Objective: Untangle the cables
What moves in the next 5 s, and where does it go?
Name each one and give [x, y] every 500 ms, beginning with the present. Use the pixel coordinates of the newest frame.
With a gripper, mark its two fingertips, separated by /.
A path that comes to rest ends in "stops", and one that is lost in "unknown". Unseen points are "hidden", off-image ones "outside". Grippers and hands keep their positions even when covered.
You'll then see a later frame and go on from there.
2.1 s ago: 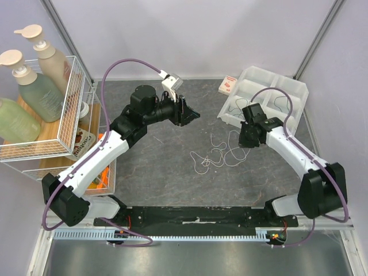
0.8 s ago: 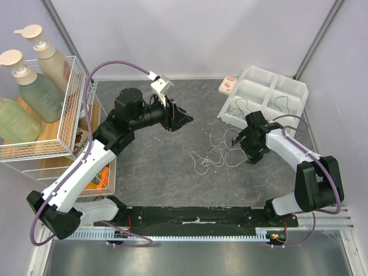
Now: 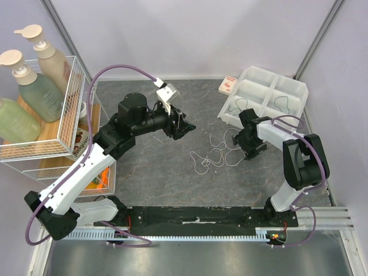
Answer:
short white cable: [234, 149] [234, 148] [239, 146] hidden hidden hidden hidden hidden [249, 95] stops
robot's left gripper: [186, 116]/[195, 126] [184, 115]/[193, 126] [188, 119]/[197, 131] [183, 117]/[192, 130] [182, 117]/[190, 130] [181, 113]/[190, 125] [184, 113]/[192, 124] [182, 121]/[191, 130] [195, 141]/[204, 143] [190, 153]/[200, 153] [188, 158]/[200, 158]
robot's right gripper: [236, 146]/[246, 159] [243, 156]/[243, 156] [252, 129]/[252, 129] [269, 75]/[269, 75] [263, 84]/[263, 84] [256, 91]/[256, 91] [243, 91]/[247, 96] [247, 78]/[264, 86] [222, 149]/[237, 150] [219, 150]/[231, 151] [215, 151]/[222, 151]

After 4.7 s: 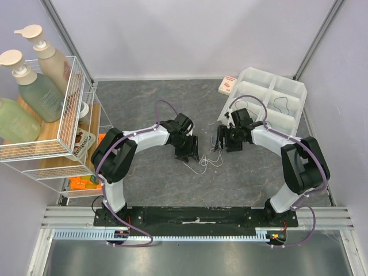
long white cable: [206, 159] [210, 158] [211, 159] [201, 143] [190, 126] [183, 116] [202, 135] [198, 155] [191, 163] [190, 166] [190, 166]
robot's left gripper: [188, 161]/[198, 160] [185, 151]/[200, 150] [193, 159]/[198, 159] [185, 129]/[185, 129] [164, 94]/[164, 94] [153, 85]/[153, 85] [188, 110]/[188, 110] [185, 128]/[194, 133] [173, 117]/[184, 124] stops
robot's right gripper: [215, 150]/[226, 151] [218, 149]/[218, 149] [219, 152]/[219, 152] [237, 145]/[237, 145] [241, 149]/[241, 149] [242, 143]/[242, 143] [225, 139]/[225, 139] [222, 142]/[222, 142] [193, 155]/[194, 155] [187, 158]/[199, 150] [181, 169]/[191, 157]

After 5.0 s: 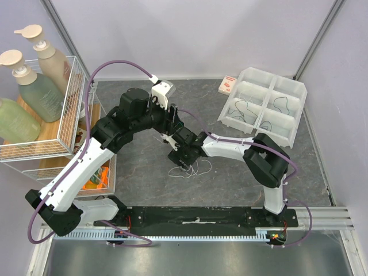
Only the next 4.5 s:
long white cable: [190, 166] [206, 137] [223, 107] [240, 85] [246, 85] [244, 92] [244, 93] [244, 94] hidden [244, 94]
robot's left gripper: [173, 117]/[183, 123] [164, 110]/[175, 116] [157, 104]/[168, 109] [157, 104]/[168, 110] [156, 104]/[168, 110] [157, 104]/[169, 111] [160, 106]/[172, 113] [165, 108]/[177, 116] [169, 122]/[184, 131] [161, 103]/[175, 113]
robot's right gripper: [182, 169]/[191, 158] [191, 159]/[191, 159] [220, 105]/[220, 105] [254, 60]/[254, 60] [254, 74]/[254, 74] [254, 97]/[254, 97] [255, 93]/[264, 91] [250, 89]/[263, 88] [223, 131]/[237, 129] [253, 110]/[276, 108]

